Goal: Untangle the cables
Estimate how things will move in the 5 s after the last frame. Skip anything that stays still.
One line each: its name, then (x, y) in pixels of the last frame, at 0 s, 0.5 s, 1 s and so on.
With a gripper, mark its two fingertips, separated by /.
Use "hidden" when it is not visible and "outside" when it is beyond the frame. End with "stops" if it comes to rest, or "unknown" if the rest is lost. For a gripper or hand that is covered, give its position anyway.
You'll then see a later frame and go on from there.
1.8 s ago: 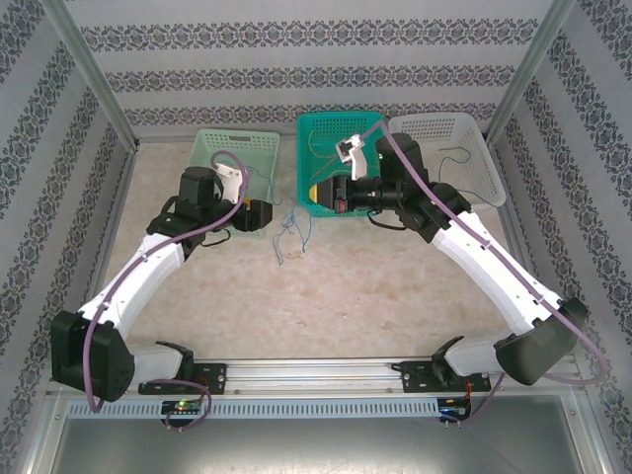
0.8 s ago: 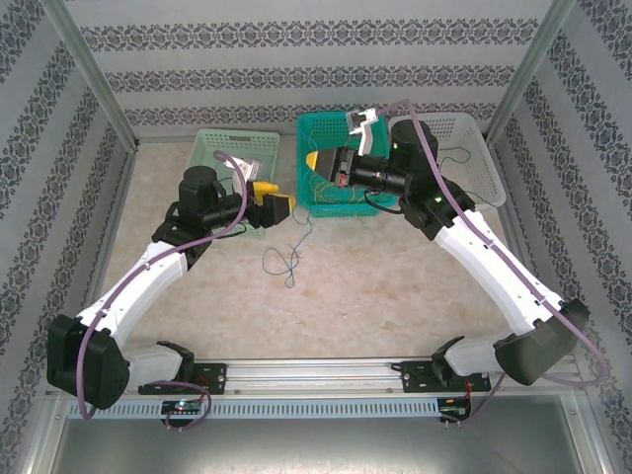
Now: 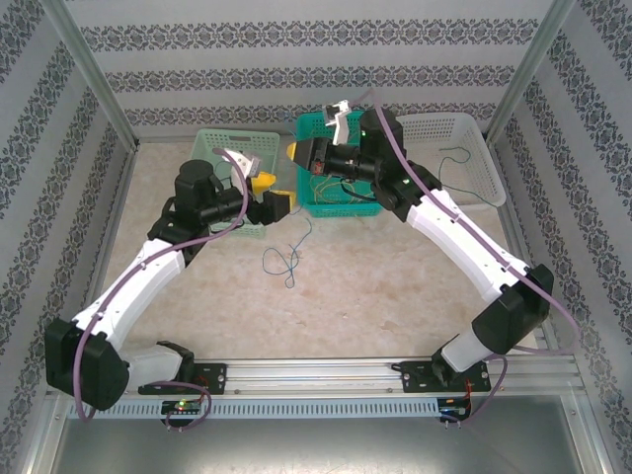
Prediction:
blue cable: (286, 168) (253, 162) (231, 168) (235, 198) (242, 208) stops
blue cable: (256, 178) (256, 178) (256, 178) (256, 178) (256, 178) (256, 178) (256, 178) (256, 178) (255, 178) (245, 174) (227, 175)
robot's left gripper: (278, 178)/(296, 194) (265, 158)/(265, 158) (228, 130)/(228, 130) (219, 168)/(233, 171) (225, 160)/(253, 159) (263, 179)/(279, 165) (263, 180)/(273, 161) (267, 186)/(272, 168) (268, 170)/(268, 170) (246, 144)/(246, 144) (230, 151)/(231, 147)
robot's right gripper: (298, 138)/(298, 138) (276, 137)/(289, 145) (282, 155)/(303, 168) (306, 183)/(328, 193) (307, 184)/(329, 194) (315, 188)/(337, 199) (320, 189)/(342, 200) (324, 190)/(347, 201) (328, 198)/(351, 209) (330, 200)/(353, 211) (324, 206)/(347, 215)

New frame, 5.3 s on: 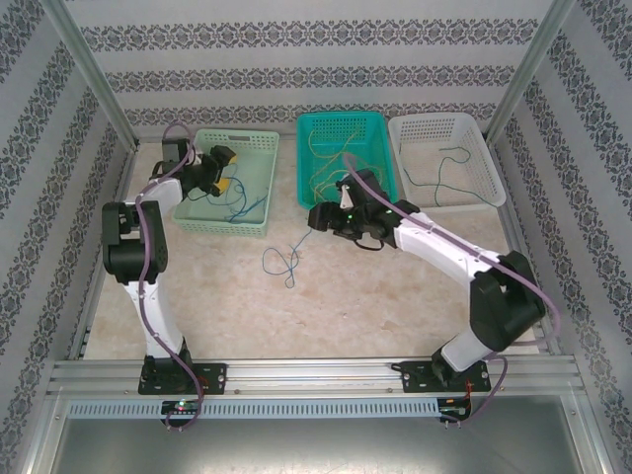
blue cable: (282, 261) (282, 261) (282, 261) (282, 261) (280, 259) (278, 231) (276, 215) (271, 204) (263, 193) (255, 182) (249, 180)
blue cable: (296, 251) (296, 251) (296, 251) (296, 251) (295, 250) (293, 234) (291, 226) (292, 226) (294, 228) (295, 231) (287, 227)
robot's left gripper: (230, 176)/(237, 154) (224, 156)/(248, 141) (242, 249)/(270, 245) (253, 266)/(273, 264) (266, 254)/(266, 254) (266, 219)/(266, 219) (261, 214)/(261, 214) (264, 195)/(264, 195) (267, 193)/(267, 193) (232, 171)/(232, 171) (224, 154)/(224, 154)
robot's right gripper: (319, 212)/(338, 219) (305, 240)/(322, 243) (311, 242)/(325, 244) (322, 234)/(336, 237) (325, 236)/(339, 238) (319, 225)/(333, 229) (323, 226)/(338, 229) (309, 240)/(334, 235) (296, 216)/(324, 208) (308, 216)/(309, 216) (315, 235)/(315, 235)

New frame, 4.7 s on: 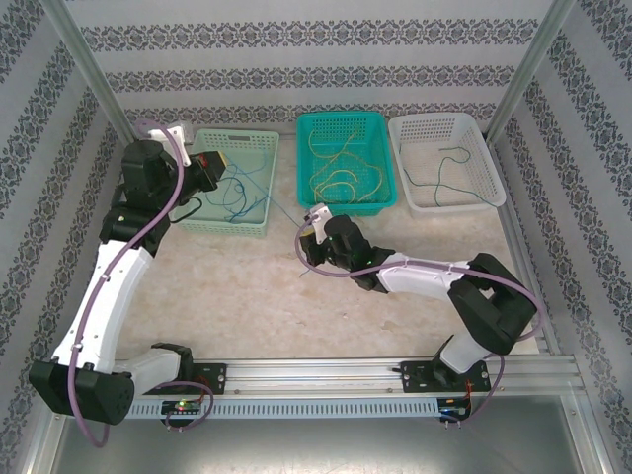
blue cable: (252, 178) (246, 182) (241, 187) (244, 190) (249, 195) (252, 198) (253, 198) (253, 198) (251, 199) (248, 199) (239, 198)
blue cable: (296, 232) (281, 224) (265, 215) (266, 213) (273, 215) (278, 217) (279, 215) (290, 220) (311, 229) (320, 229) (319, 226)
robot's left gripper: (222, 153)/(222, 153) (220, 152)/(220, 152) (223, 147)/(223, 148) (232, 156)/(233, 156) (248, 162)/(249, 163) (258, 169)/(259, 170) (259, 169)/(259, 170) (260, 173)/(261, 173) (267, 192)/(268, 192) (251, 185)/(264, 184) (256, 194)/(262, 172)
robot's right gripper: (312, 227)/(313, 227) (313, 237)/(313, 237) (302, 241)/(317, 239) (301, 165)/(315, 167) (276, 161)/(291, 157) (264, 161)/(277, 157) (266, 161)/(272, 159) (277, 170)/(277, 170) (315, 191)/(316, 191) (337, 182)/(337, 182) (345, 171)/(345, 171)

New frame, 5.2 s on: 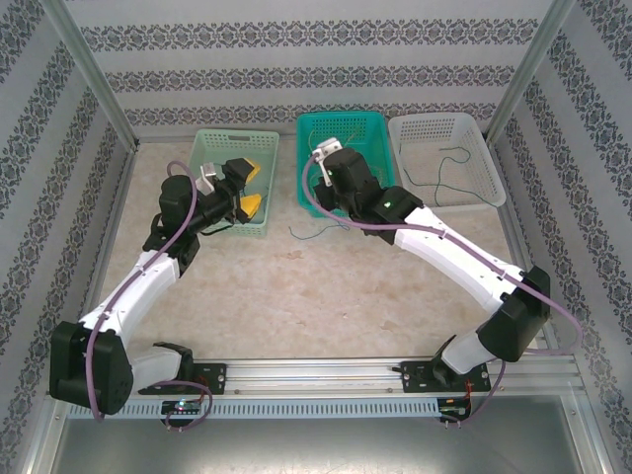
blue cable: (319, 224) (305, 225) (301, 226) (290, 220) (265, 198) (235, 166) (209, 134) (201, 114) (189, 130) (207, 155) (224, 179)
robot's left gripper: (261, 193)/(260, 166) (277, 184)/(269, 156) (278, 183)/(269, 158) (276, 174)/(273, 164) (263, 146)/(263, 146) (248, 132)/(248, 132) (217, 62)/(217, 62) (207, 47)/(207, 47) (182, 15)/(182, 15) (194, 33)/(194, 33) (224, 130)/(225, 130)
robot's right gripper: (340, 168)/(340, 168) (314, 168)/(314, 168) (306, 162)/(306, 162) (299, 176)/(299, 176) (289, 186)/(289, 186) (270, 178)/(287, 172) (300, 162)/(336, 157) (331, 186)/(365, 184) (344, 191)/(378, 192) (346, 195)/(380, 197) (352, 195)/(386, 198)

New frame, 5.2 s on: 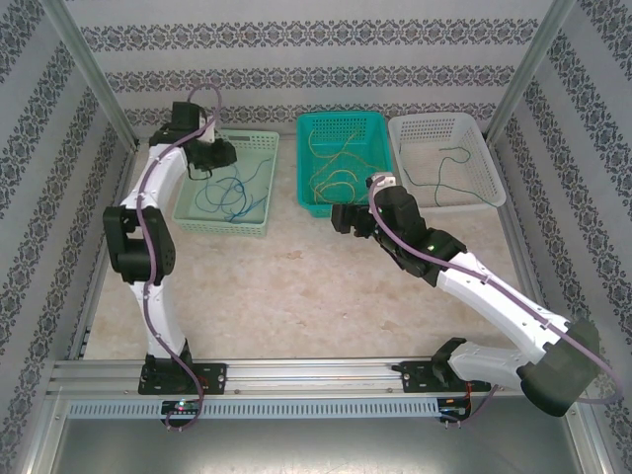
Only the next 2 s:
blue cable: (231, 189) (233, 184) (233, 181) (232, 178) (231, 175)
robot's left gripper: (226, 157)/(234, 155) (213, 180)/(242, 172) (181, 203)/(215, 197) (185, 218)/(221, 217) (190, 210)/(224, 211)
robot's right gripper: (351, 196)/(386, 200) (360, 201)/(395, 205) (435, 226)/(473, 235) (424, 220)/(458, 227) (423, 214)/(458, 220)

